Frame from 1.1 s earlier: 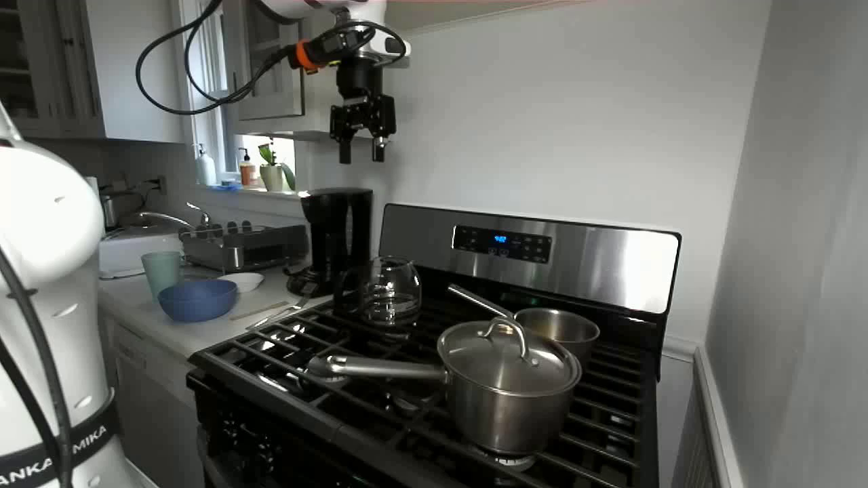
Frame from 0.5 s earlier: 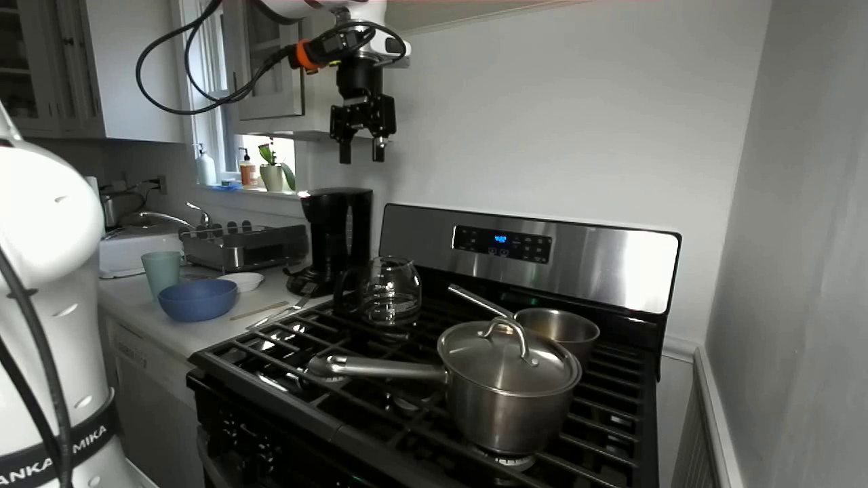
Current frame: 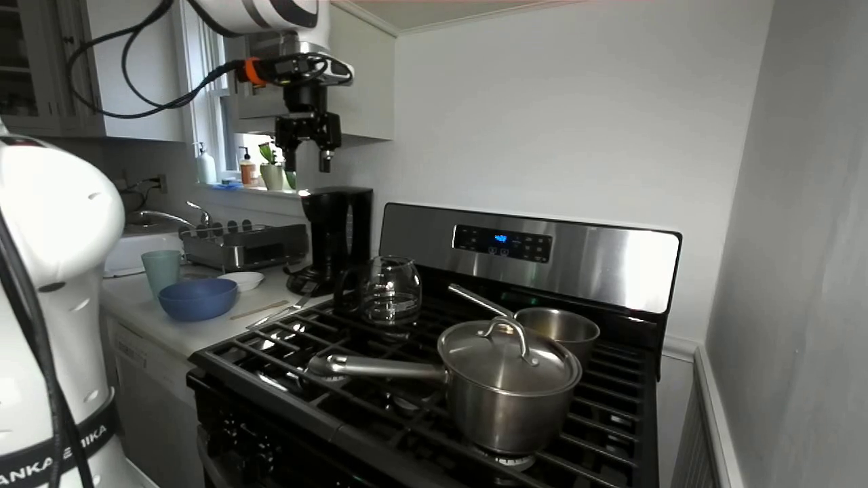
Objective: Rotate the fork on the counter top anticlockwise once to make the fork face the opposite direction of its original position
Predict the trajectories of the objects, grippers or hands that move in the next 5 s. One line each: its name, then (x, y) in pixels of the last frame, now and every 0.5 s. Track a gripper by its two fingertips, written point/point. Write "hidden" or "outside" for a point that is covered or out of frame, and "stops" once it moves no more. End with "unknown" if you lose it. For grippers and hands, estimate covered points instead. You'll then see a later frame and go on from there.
gripper: (327, 172)/(295, 173) (262, 205)/(232, 205) (254, 219)/(223, 220) (261, 242)/(234, 237) (264, 289)/(237, 284) (265, 304)/(239, 300) (265, 309)/(239, 302) (279, 319)/(254, 311) (283, 315)/(260, 307) (294, 305)/(272, 299) (293, 305)/(273, 298)

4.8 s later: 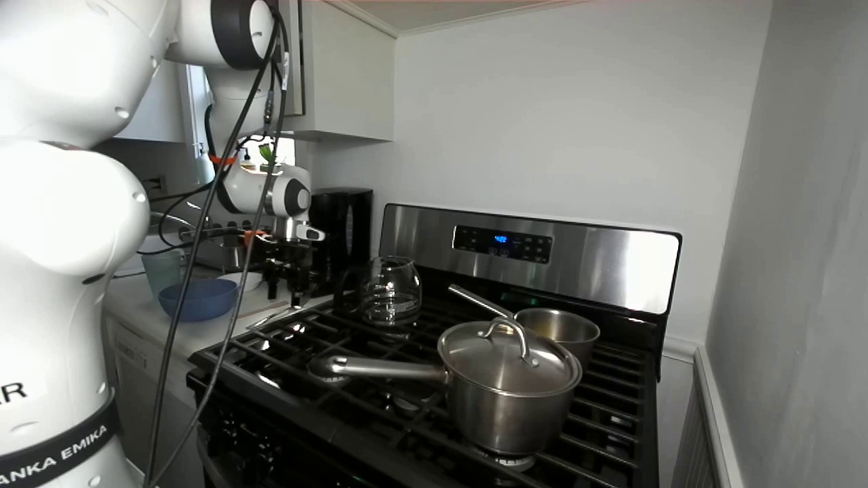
silver metal fork: (275, 316) (275, 316) (275, 316) (275, 316) (275, 316) (273, 303) (271, 284) (267, 272) stops
gripper: (295, 306)/(273, 300) (288, 305)/(268, 296) (286, 312)/(263, 303) (290, 316)/(275, 311) (284, 314)/(281, 313) (279, 303)/(276, 302) (276, 283)/(272, 283) (271, 272)/(266, 272) (273, 269)/(269, 270) (278, 268)/(274, 269) (274, 274)/(271, 275)

